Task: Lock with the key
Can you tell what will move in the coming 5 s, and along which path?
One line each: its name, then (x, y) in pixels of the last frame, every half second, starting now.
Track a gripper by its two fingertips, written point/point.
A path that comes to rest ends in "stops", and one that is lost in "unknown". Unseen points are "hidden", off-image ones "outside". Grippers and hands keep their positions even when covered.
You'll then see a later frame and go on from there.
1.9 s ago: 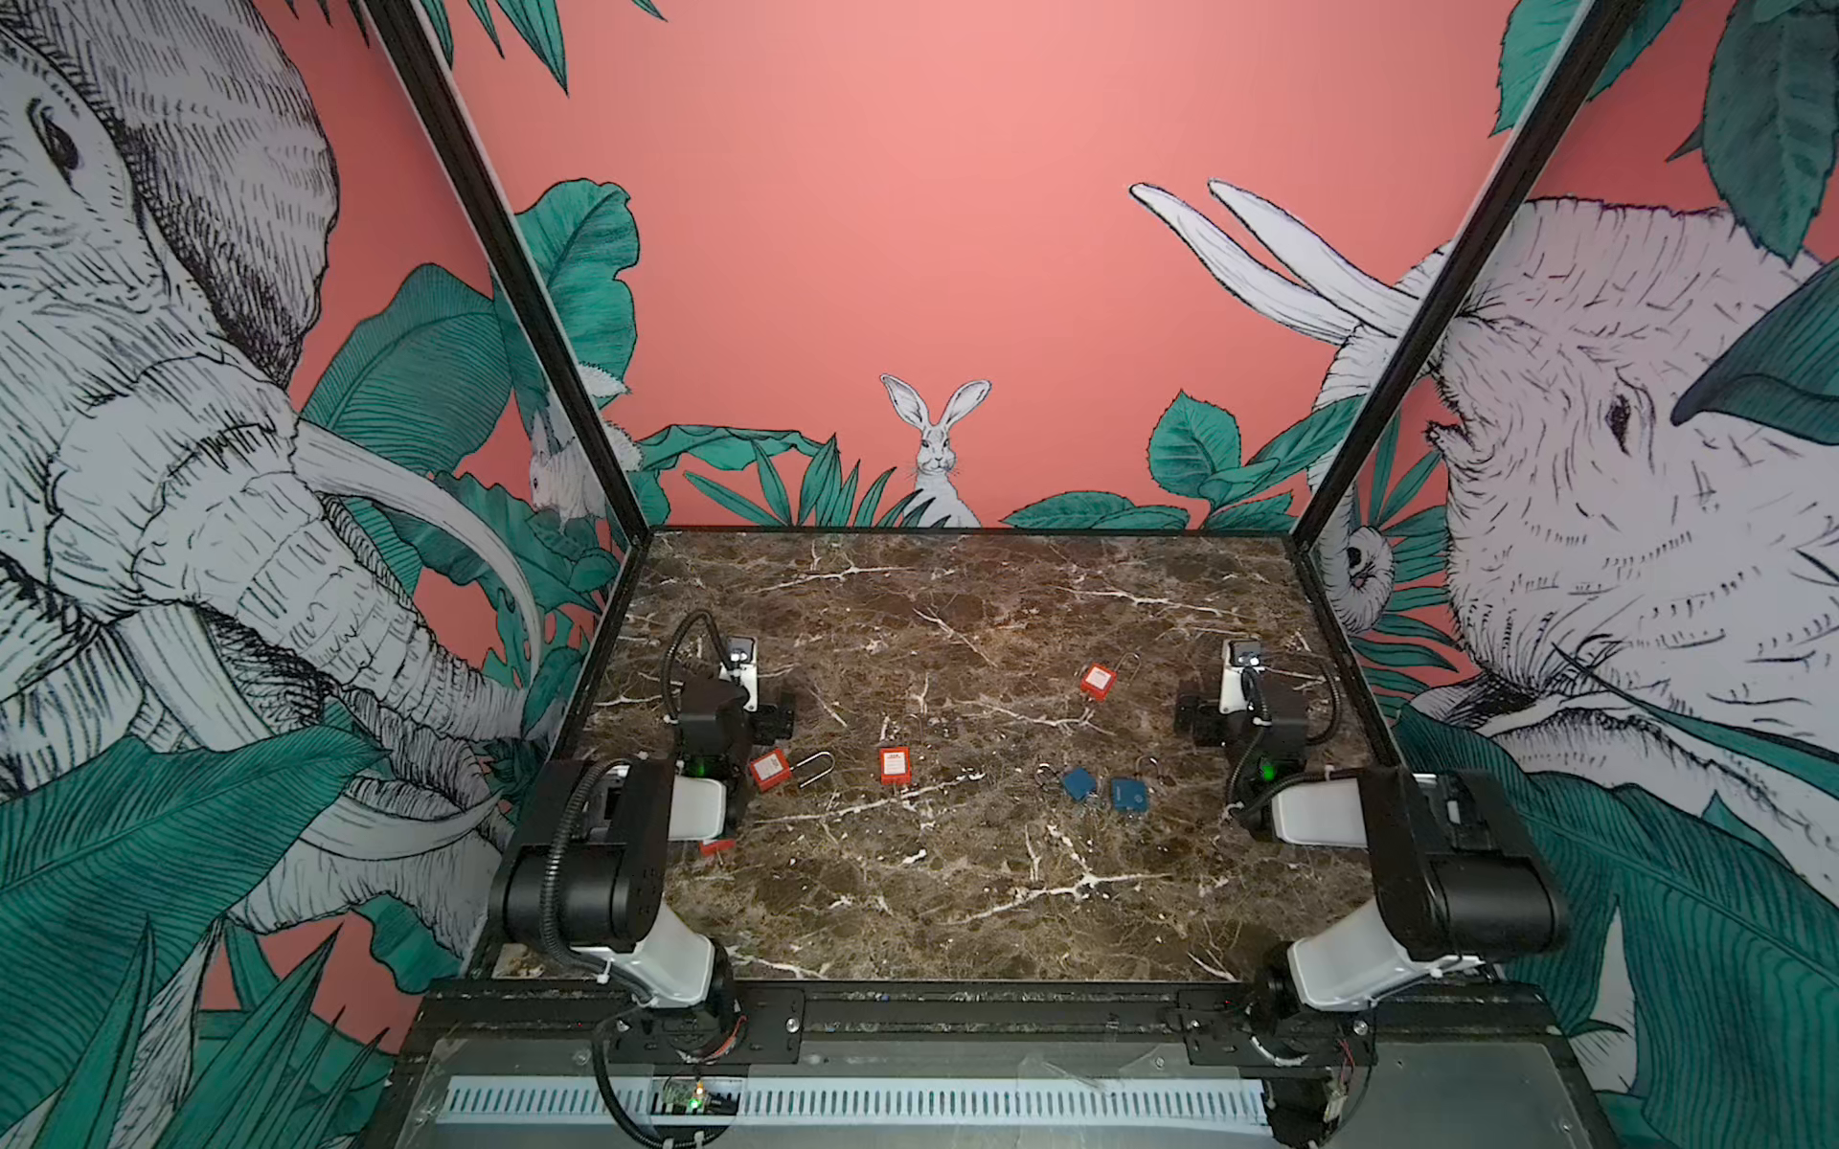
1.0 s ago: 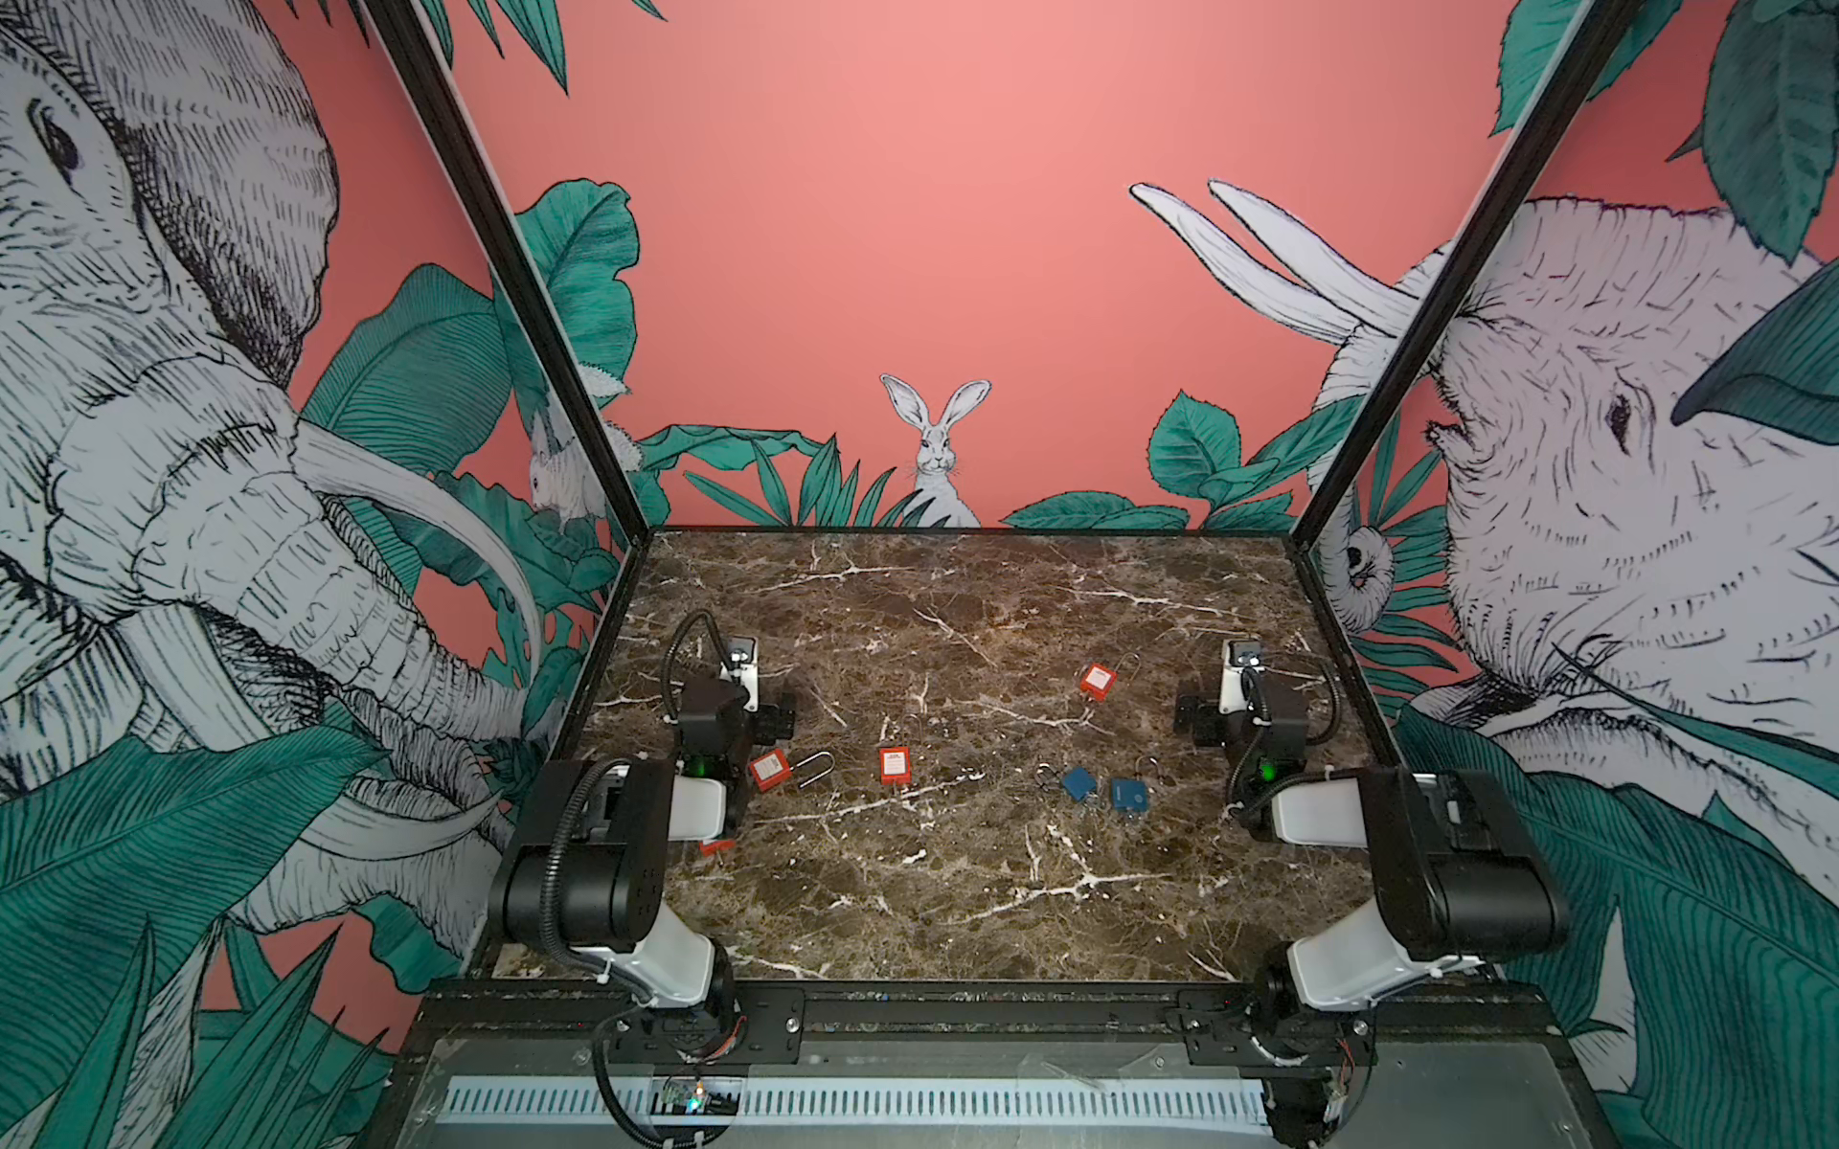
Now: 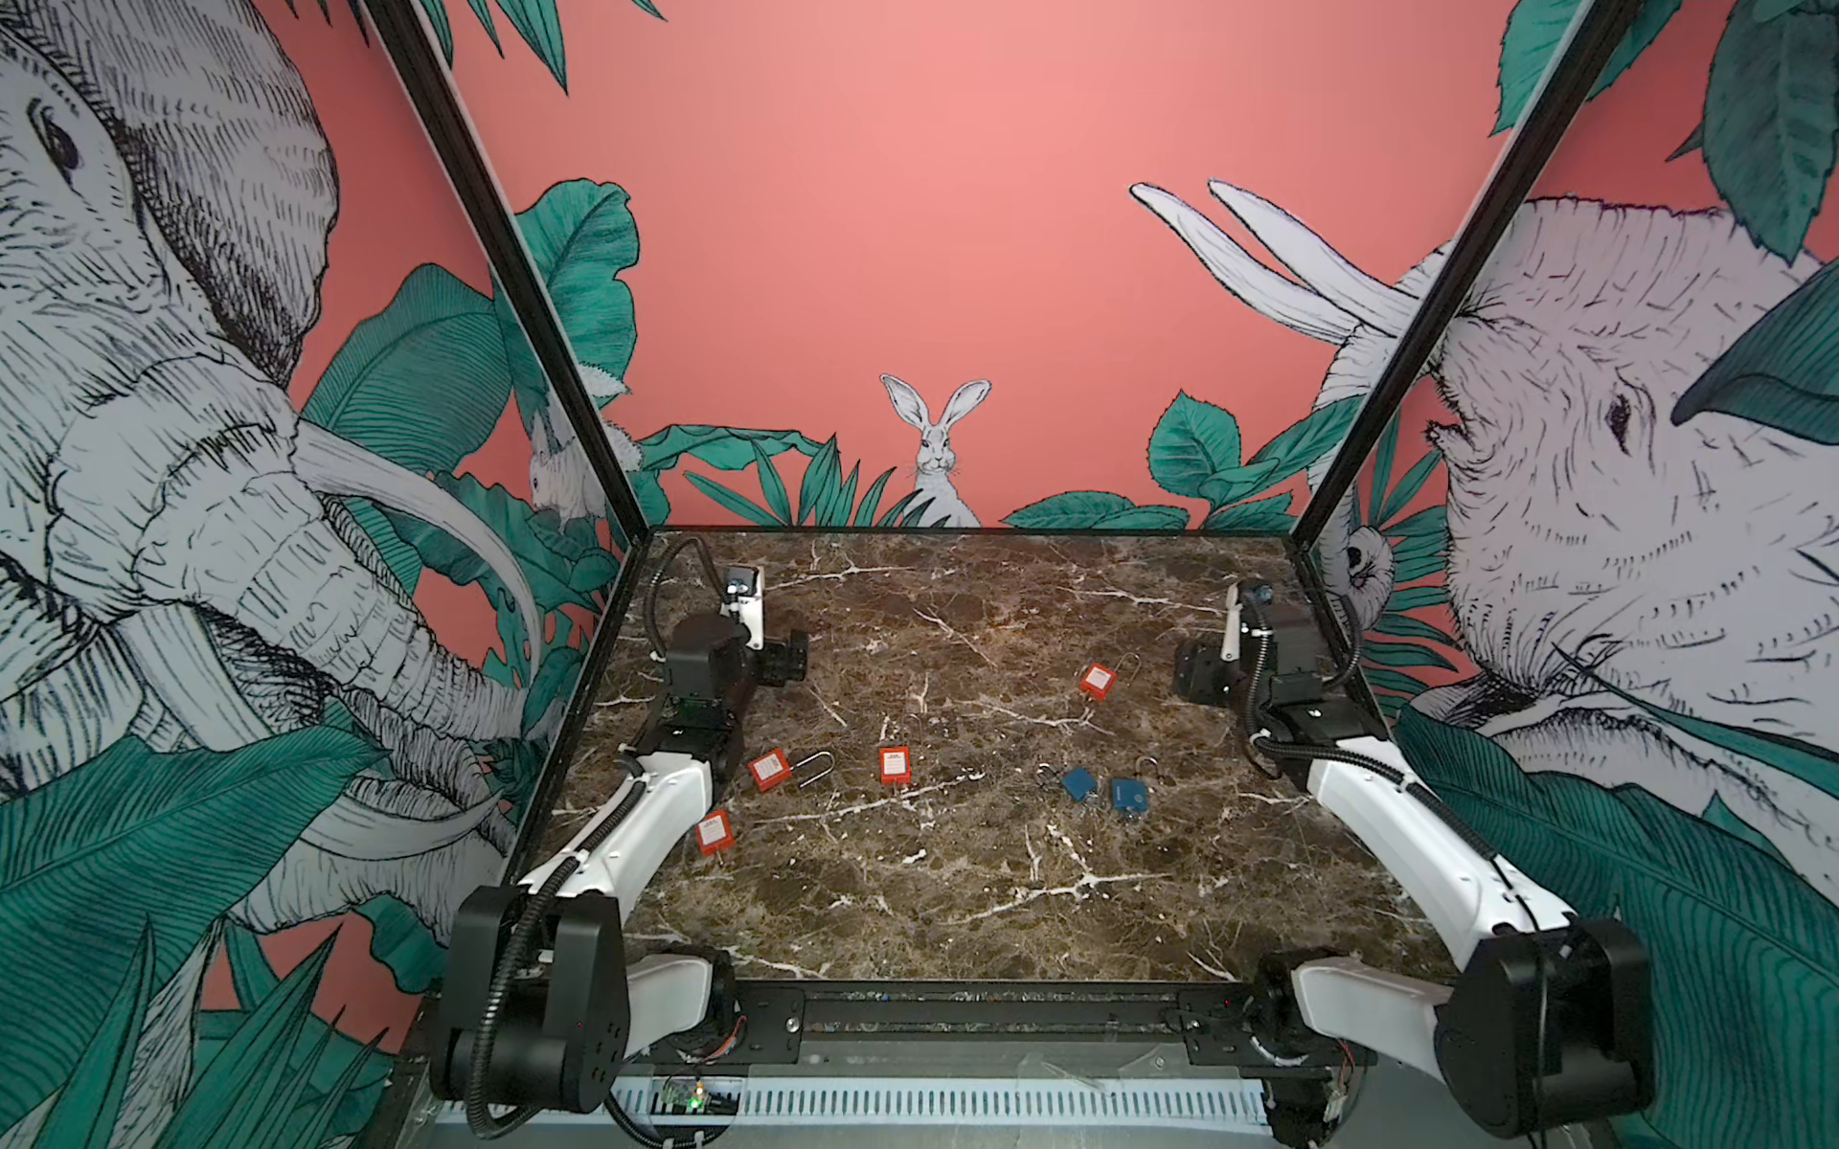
blue padlock: (1129, 793) (1129, 793) (1129, 793) (1129, 793) (1119, 780) (1094, 749) (1069, 717) (1052, 698) stops
left gripper: (802, 646)/(776, 646) (856, 609)/(833, 609) (864, 612)/(842, 611) (872, 616)/(851, 613) (886, 623)/(867, 620) (909, 638)/(892, 632) (932, 652)/(918, 645) (956, 665)/(946, 656) (984, 677)/(976, 665) (1009, 686)/(1003, 672) (1013, 682)/(1009, 672)
right gripper: (1181, 658)/(1204, 658) (1126, 770)/(1129, 744) (1126, 783)/(1129, 758) (1126, 796)/(1129, 773) (1117, 792)/(1121, 770) (1093, 760)/(1098, 741) (1069, 728)/(1076, 712) (1052, 710)/(1061, 695) (1047, 710)/(1054, 695) stops

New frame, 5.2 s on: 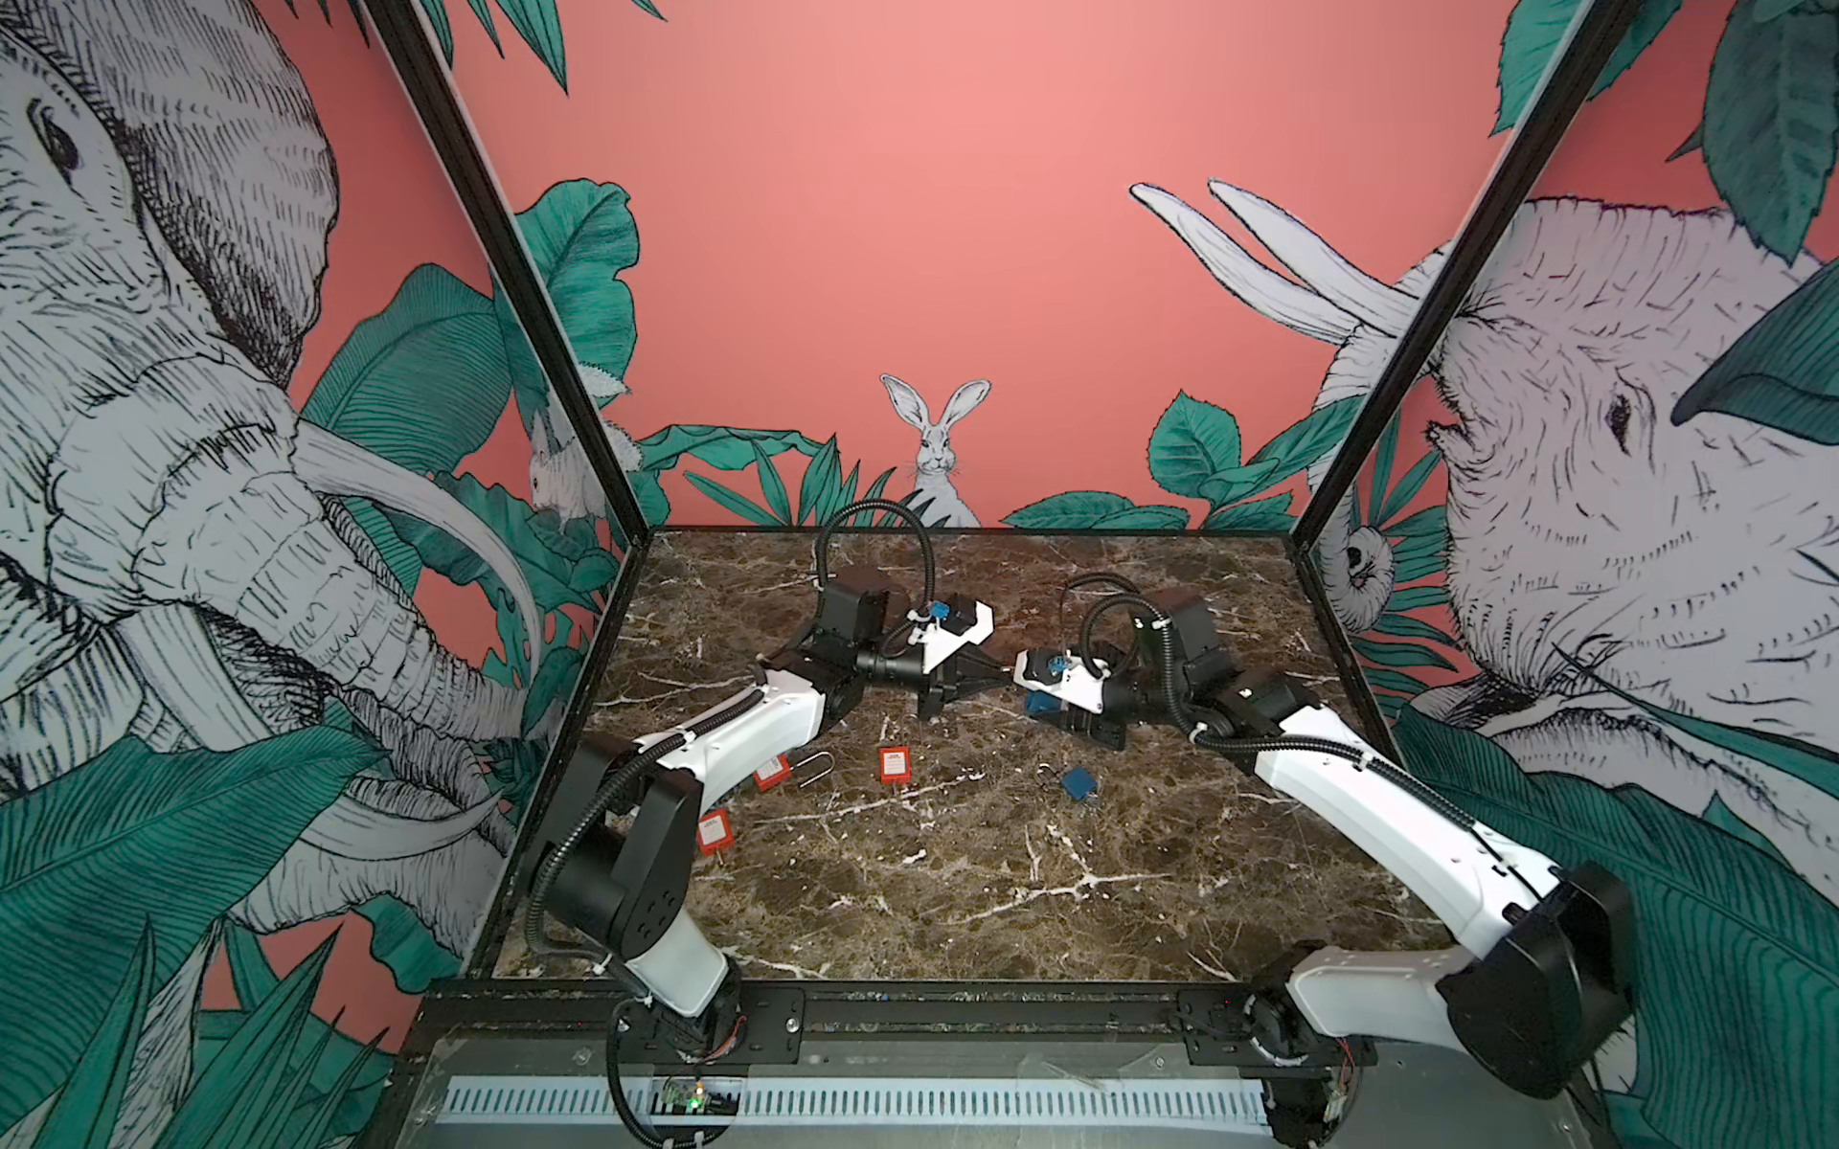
blue padlock: (1037, 701) hidden hidden (1061, 676) (1063, 683) (1066, 692) (1066, 698) (1066, 698) (1066, 700) (1080, 683) (1086, 680)
left gripper: (1011, 681)/(1009, 672) (1023, 669)/(1020, 661) (1029, 668)/(1026, 659) (1035, 670)/(1032, 660) (1037, 685)/(1034, 669) (1031, 689)/(1031, 672) (1045, 692)/(1045, 680) (1046, 692)/(1046, 683) (1041, 692)/(1041, 686) (1047, 681)/(1047, 675) (1051, 680)/(1051, 674)
right gripper: (1040, 712)/(1046, 698) (1052, 721)/(1057, 707) (1057, 703)/(1064, 689) (1061, 690)/(1070, 676) (1066, 695)/(1074, 680) (1075, 704)/(1083, 689) (1075, 709)/(1083, 695) (1075, 712)/(1083, 695) (1072, 719)/(1083, 697) (1102, 712)/(1113, 689) (1100, 703)/(1111, 684)

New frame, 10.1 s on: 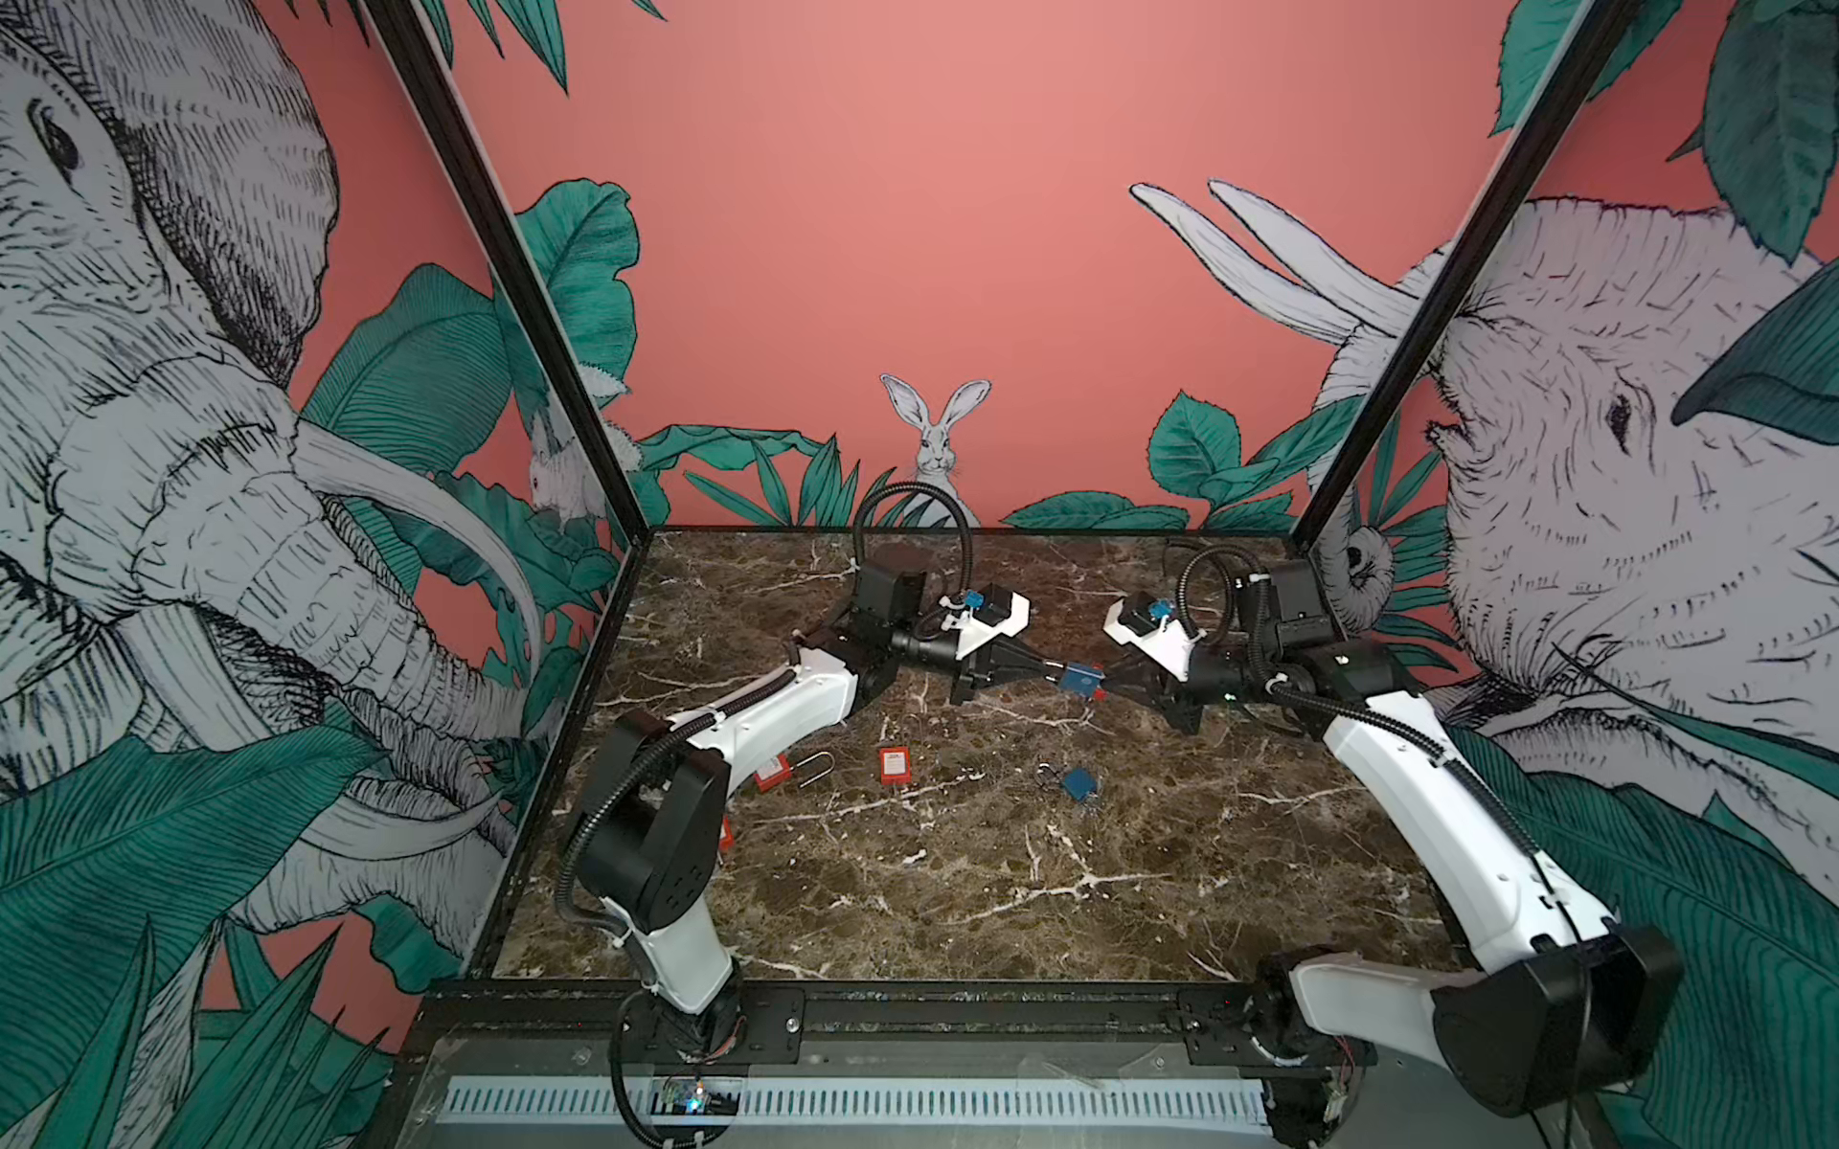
blue padlock: (1075, 678) (1075, 678) (1075, 678) (1075, 684) (1071, 689) (1054, 688) (1019, 711) (997, 734) (980, 752) (984, 745) (990, 734)
left gripper: (1049, 669)/(1049, 664) (1049, 669)/(1049, 664) (1049, 669)/(1049, 664) (1049, 676)/(1049, 670) (1045, 679)/(1045, 674) (1029, 676)/(1030, 671) (1002, 699)/(1005, 693) (983, 718)/(988, 714) (969, 732)/(975, 730) (975, 728)/(981, 725) (982, 717)/(990, 715)
right gripper: (1098, 687)/(1103, 681) (1098, 687)/(1103, 681) (1098, 687)/(1103, 681) (1101, 693)/(1107, 687) (1108, 699)/(1114, 694) (1126, 712)/(1132, 706) (1127, 723)/(1132, 717) (1114, 719)/(1119, 713) (1102, 716)/(1108, 710) (1094, 718)/(1100, 712) (1085, 719)/(1091, 713)

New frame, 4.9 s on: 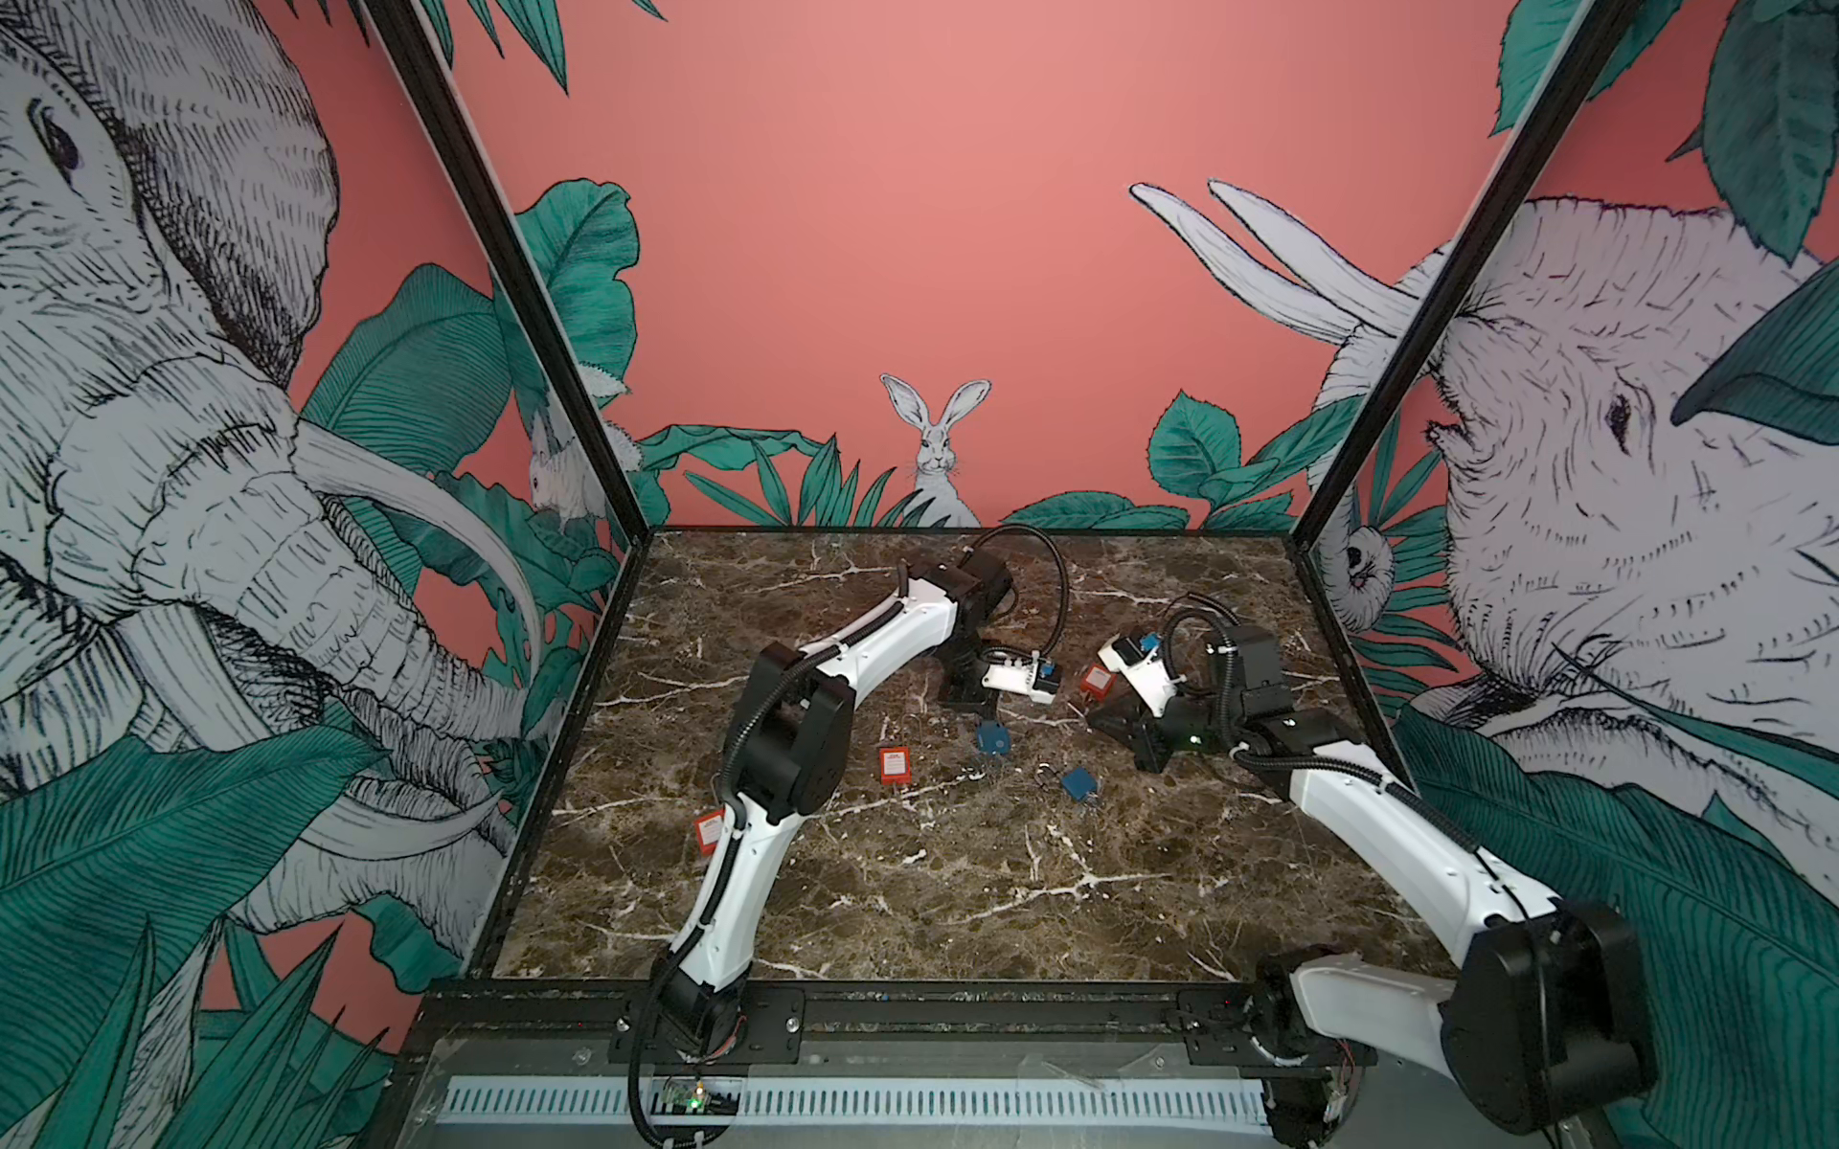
left gripper: (983, 718)/(988, 715) (976, 710)/(993, 710) (967, 695)/(989, 695) (936, 668)/(960, 660) (924, 657)/(947, 643) (926, 652)/(949, 635) (934, 653)/(956, 636) (948, 657)/(968, 640) (961, 654)/(978, 637) stops
right gripper: (1086, 718)/(1092, 712) (1087, 722)/(1093, 717) (1096, 726)/(1102, 720) (1074, 732)/(1079, 724) (1045, 732)/(1051, 722) (1028, 726)/(1034, 715) (1026, 721)/(1033, 710) (1033, 718)/(1042, 705) (1054, 759)/(1064, 743) (1069, 790)/(1080, 770) (1069, 793)/(1080, 770)

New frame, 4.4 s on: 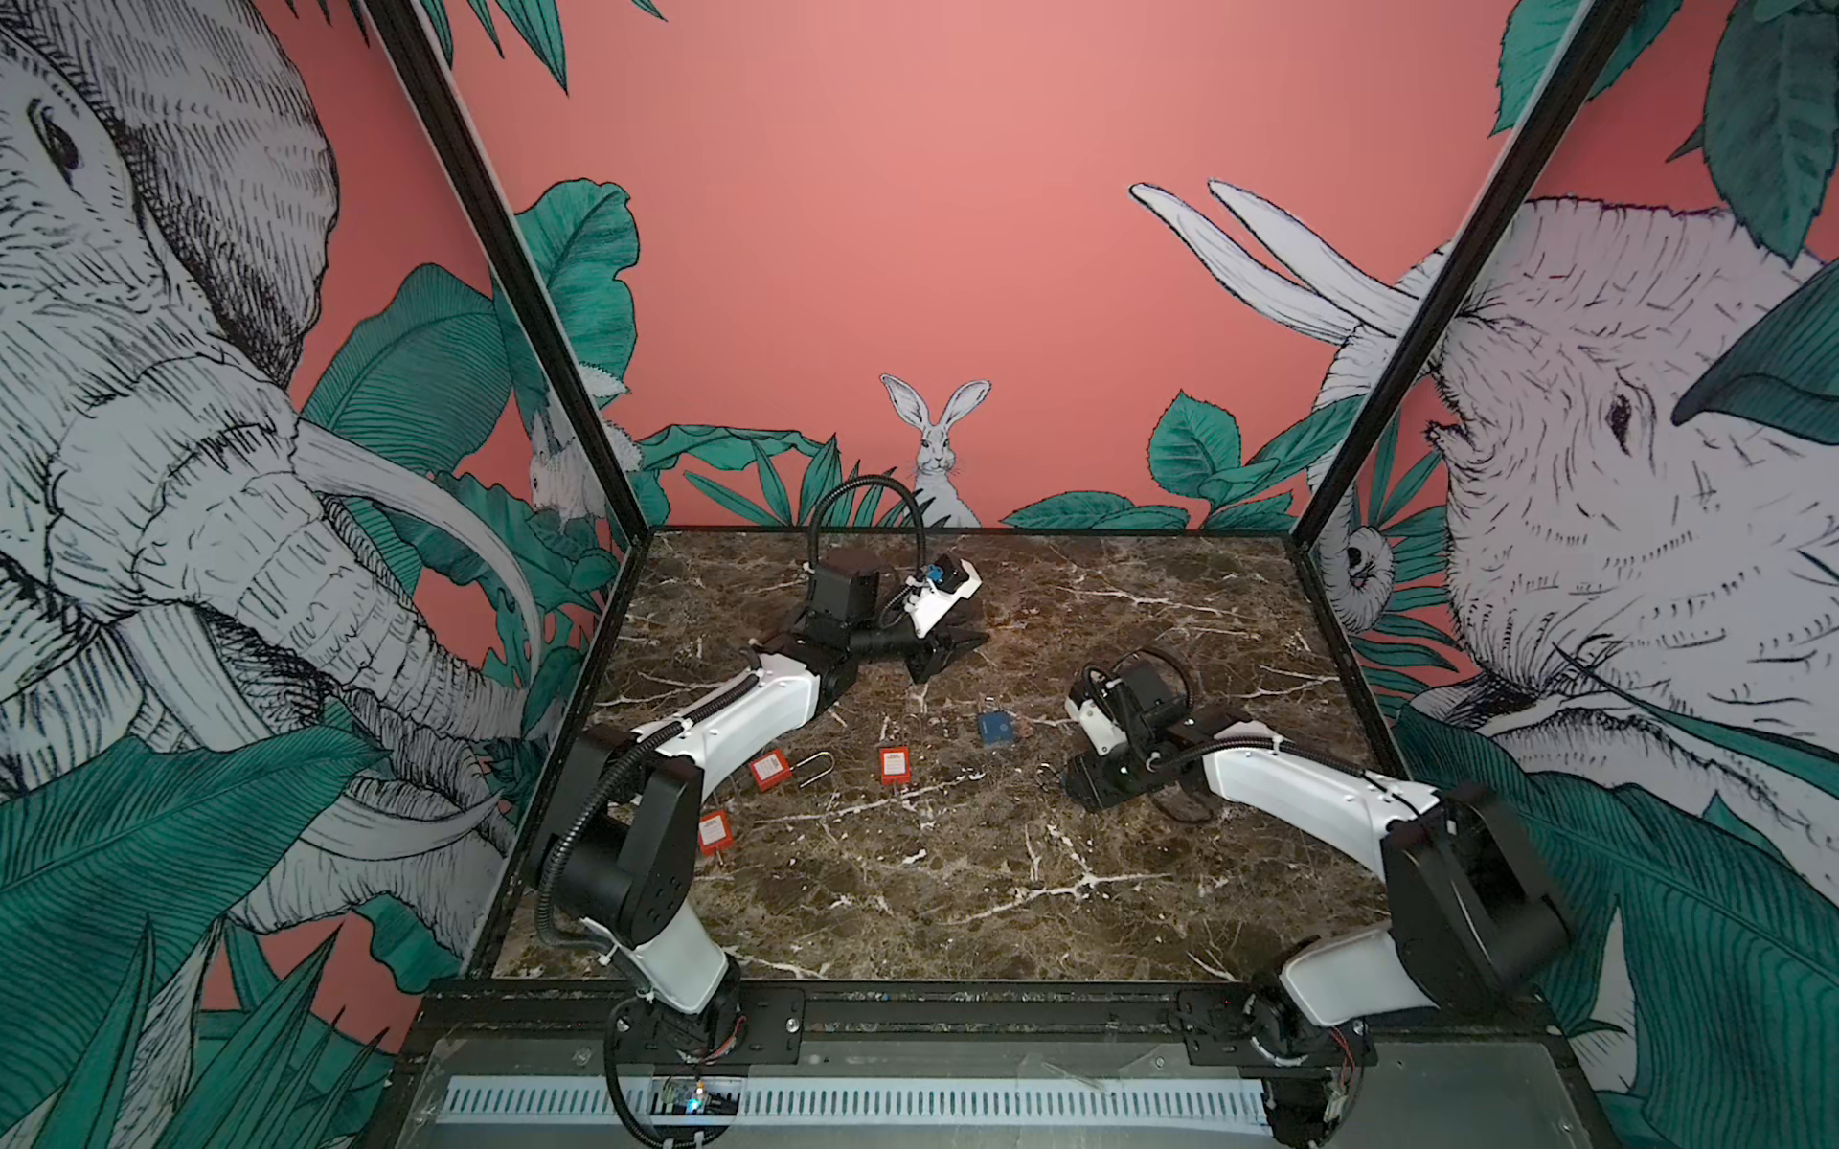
blue padlock: (1077, 781) (1077, 781) (1077, 781) (1075, 779) (1075, 778) (1066, 747) (1065, 723) stops
left gripper: (971, 652)/(986, 635) (973, 652)/(987, 635) (974, 652)/(988, 635) (976, 652)/(991, 637) (979, 654)/(994, 640) (988, 669)/(998, 653) (1014, 699)/(1014, 673) (1025, 724)/(1025, 699) stops
right gripper: (1069, 790)/(1080, 770) (1069, 793)/(1080, 770) (1069, 795)/(1080, 770) (1067, 791)/(1078, 770) (1066, 790)/(1077, 770) (1063, 758)/(1075, 741) (1062, 734)/(1074, 717) stops

